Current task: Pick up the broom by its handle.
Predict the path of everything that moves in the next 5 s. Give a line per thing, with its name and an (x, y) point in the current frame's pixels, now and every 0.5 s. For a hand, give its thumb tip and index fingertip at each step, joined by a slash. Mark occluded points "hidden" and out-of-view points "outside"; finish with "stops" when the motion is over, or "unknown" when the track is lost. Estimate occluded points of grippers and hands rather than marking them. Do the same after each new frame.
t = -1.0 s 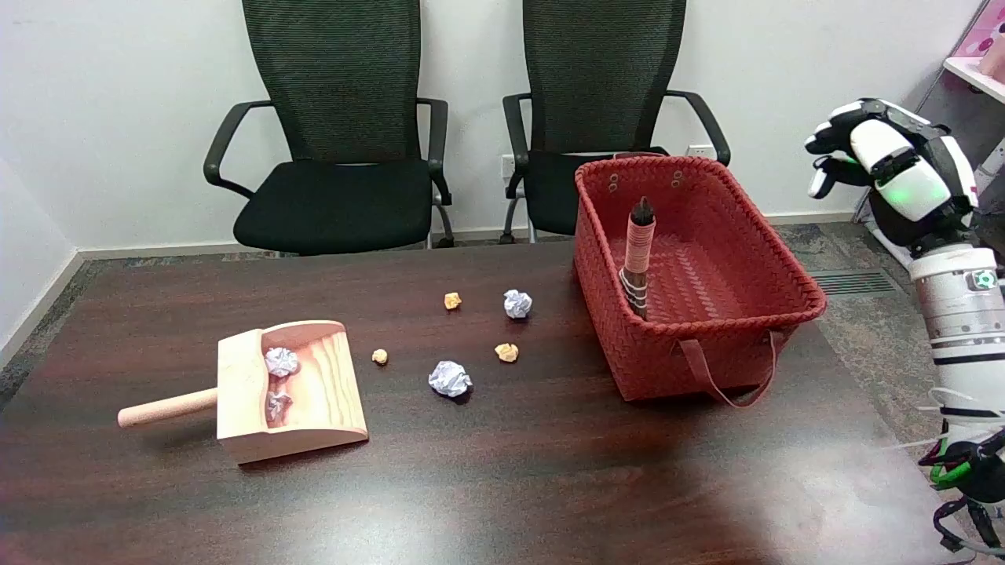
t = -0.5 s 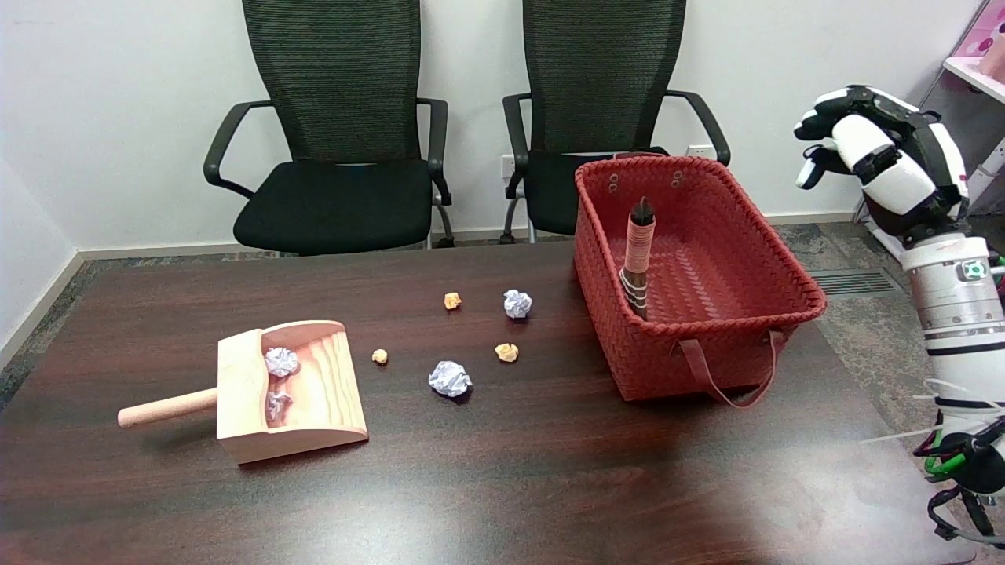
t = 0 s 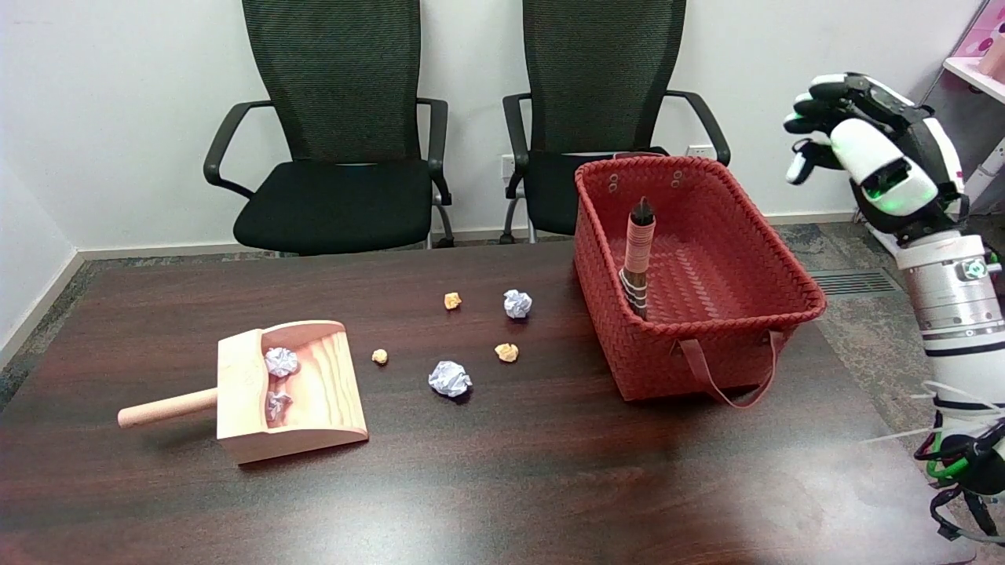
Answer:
small broom with pink handle: (636, 292) (636, 292) (636, 292) (636, 292) (640, 293) (644, 294) (647, 294) (647, 286) (647, 279) (653, 248) (665, 189)
five-fingered robot hand: (793, 180)/(788, 124) (780, 195)/(716, 146) (724, 248)/(686, 166) (678, 264)/(653, 201) (646, 258)/(627, 201) (614, 252)/(602, 202) (589, 245)/(584, 203) (592, 228)/(598, 208) (594, 211)/(612, 212) (601, 170)/(625, 180) (616, 86)/(640, 104)

